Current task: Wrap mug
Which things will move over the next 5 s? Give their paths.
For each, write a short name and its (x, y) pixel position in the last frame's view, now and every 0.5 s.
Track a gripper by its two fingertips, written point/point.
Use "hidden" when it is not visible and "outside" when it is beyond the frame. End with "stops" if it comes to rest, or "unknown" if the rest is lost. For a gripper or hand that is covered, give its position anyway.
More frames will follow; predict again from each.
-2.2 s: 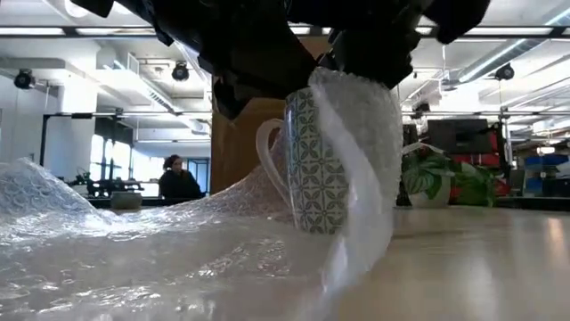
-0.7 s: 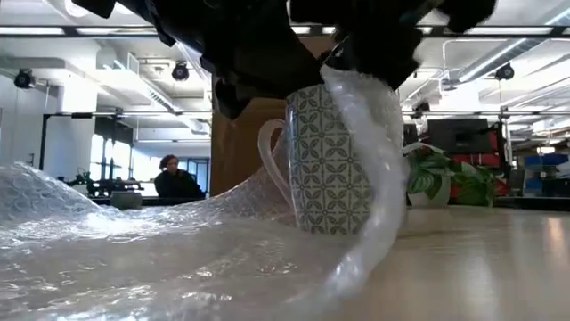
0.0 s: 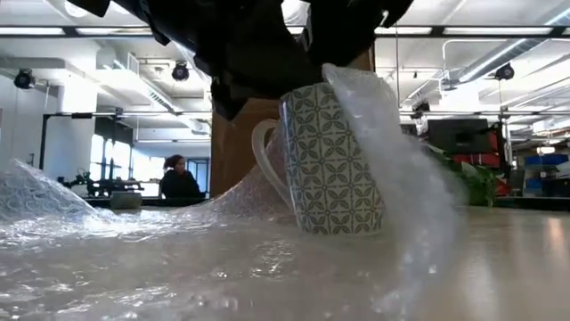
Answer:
green patterned mug: (328, 158) (334, 157) (337, 157) (339, 157) (339, 157) (340, 157) (344, 157) stops
bubble wrap sheet: (233, 228) (214, 226) (230, 205) (245, 196) (256, 208) (267, 220) (282, 224) (296, 223) (296, 223) (296, 223) (286, 224)
left gripper: (336, 102)/(327, 105) (342, 102)/(333, 105) (302, 92)/(294, 96) (287, 88)/(279, 93) (311, 93)/(302, 98) (334, 98)/(326, 102) (339, 82)/(330, 86) (323, 61)/(314, 67) (293, 80)/(285, 89) (294, 90)/(286, 98) (295, 85)/(287, 93)
right gripper: (323, 85)/(334, 89) (358, 125)/(369, 128) (360, 128)/(370, 131) (361, 128)/(371, 131) (361, 122)/(371, 125) (361, 116)/(371, 120) (344, 102)/(354, 106) (324, 86)/(334, 90) (331, 85)/(342, 90) (323, 84)/(334, 89) (336, 104)/(348, 108)

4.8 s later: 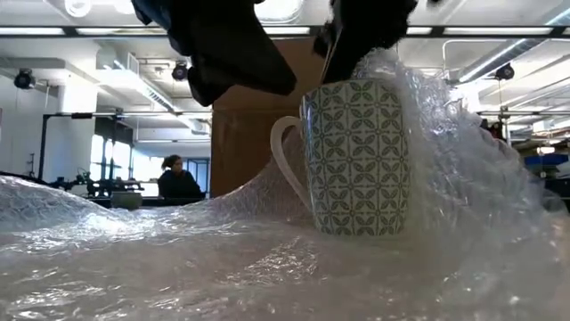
bubble wrap sheet: (296, 223) (287, 223) (294, 224) (275, 220) (243, 212) (257, 224) (260, 226) (253, 226) (236, 183) (337, 109) (319, 119)
left gripper: (295, 85)/(287, 93) (296, 84)/(287, 92) (297, 83)/(289, 91) (297, 83)/(289, 91) (280, 77)/(266, 88) (197, 44)/(153, 70) (107, 40)/(112, 70) (115, 54)/(113, 121) (160, 20)/(147, 36) (289, 37)/(281, 46) (289, 62)/(281, 71)
right gripper: (322, 83)/(332, 88) (341, 103)/(353, 107) (343, 82)/(360, 90) (357, 91)/(379, 100) (375, 111)/(392, 119) (417, 71)/(448, 99) (433, 79)/(467, 115) (428, 76)/(455, 115) (417, 74)/(437, 115) (417, 94)/(436, 123) (387, 39)/(401, 81)

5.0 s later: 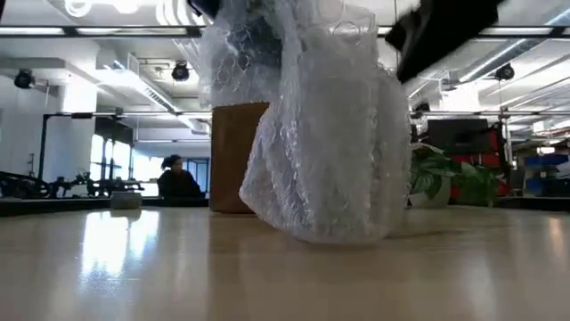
green patterned mug: (342, 158) (343, 158) (345, 158) (345, 158) (344, 158) (342, 158) (340, 158) (338, 159) (338, 158) (342, 157) (355, 156)
bubble wrap sheet: (319, 119) (326, 119) (333, 120) (338, 128) (341, 130) (346, 129) (351, 128) (354, 128) (355, 127) (362, 125) (353, 143)
left gripper: (289, 62)/(281, 71) (298, 36)/(287, 46) (306, 10)/(293, 21) (317, 23)/(309, 40) (325, 78)/(315, 89) (327, 91)/(317, 99) (328, 91)/(318, 98) (327, 87)/(318, 93) (329, 84)/(320, 90) (335, 94)/(326, 101) (340, 97)/(331, 103)
right gripper: (387, 39)/(401, 81) (385, 58)/(397, 87) (383, 76)/(394, 93) (383, 78)/(394, 94) (370, 55)/(382, 65) (372, 58)/(384, 66) (378, 69)/(391, 76) (380, 75)/(394, 81) (376, 60)/(390, 67) (368, 26)/(384, 35) (350, 61)/(363, 68)

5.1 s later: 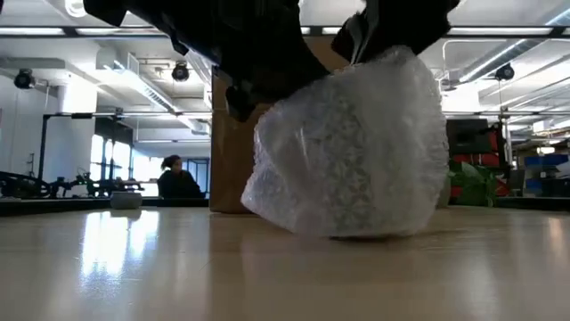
green patterned mug: (358, 156) (354, 158) (353, 158) (352, 158) (353, 158) (355, 158) (355, 158) (379, 156) (367, 154) (373, 155) (374, 156)
bubble wrap sheet: (351, 147) (348, 152) (349, 151) (350, 150) (354, 148) (362, 144) (366, 143) (392, 142) (387, 139) (393, 140) (392, 141)
left gripper: (341, 97)/(332, 103) (339, 95)/(330, 102) (339, 95)/(330, 101) (339, 94)/(330, 100) (340, 93)/(331, 99) (329, 94)/(318, 104) (295, 101)/(281, 118) (307, 98)/(293, 114) (339, 61)/(330, 68) (339, 90)/(330, 95) (343, 90)/(334, 95)
right gripper: (346, 71)/(358, 78) (367, 105)/(379, 110) (367, 106)/(379, 111) (367, 107)/(379, 112) (353, 80)/(363, 95) (337, 49)/(344, 76) (345, 79)/(356, 92) (367, 100)/(380, 104) (360, 95)/(373, 99) (364, 70)/(392, 86) (429, 45)/(503, 84)

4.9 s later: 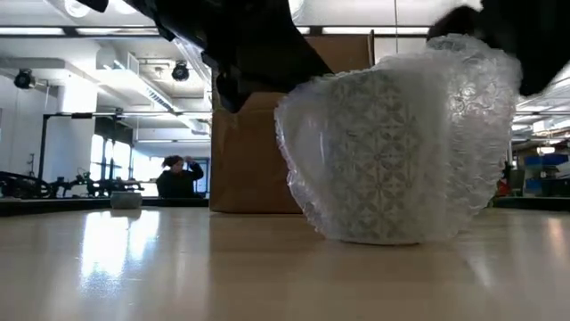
bubble wrap sheet: (396, 140) (374, 143) (371, 147) (369, 150) (372, 148) (375, 146) (374, 147) (372, 149) (364, 147) (369, 144) (375, 143)
right gripper: (436, 46)/(525, 94) (398, 40)/(412, 44) (386, 76)/(399, 80) (377, 103)/(389, 107) (377, 97)/(390, 101) (374, 96)/(387, 100) (374, 90)/(387, 95) (375, 88)/(388, 93) (359, 91)/(371, 95) (345, 72)/(356, 77) (361, 88)/(373, 92)

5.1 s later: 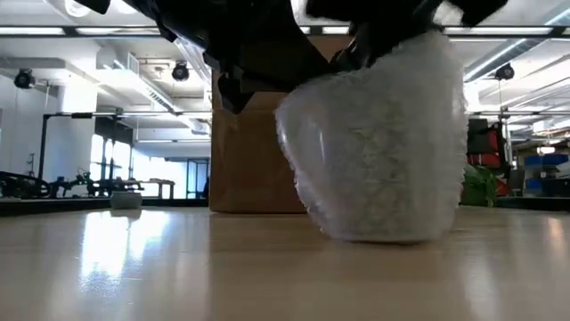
bubble wrap sheet: (376, 143) (371, 146) (367, 151) (368, 150) (370, 147) (371, 146) (371, 149) (370, 151) hidden hidden hidden
right gripper: (364, 91)/(377, 95) (369, 75)/(382, 80) (374, 95)/(387, 99) (372, 100)/(384, 105) (368, 98)/(380, 103) (360, 91)/(387, 110) (348, 77)/(411, 129) (338, 65)/(430, 145) outside outside outside

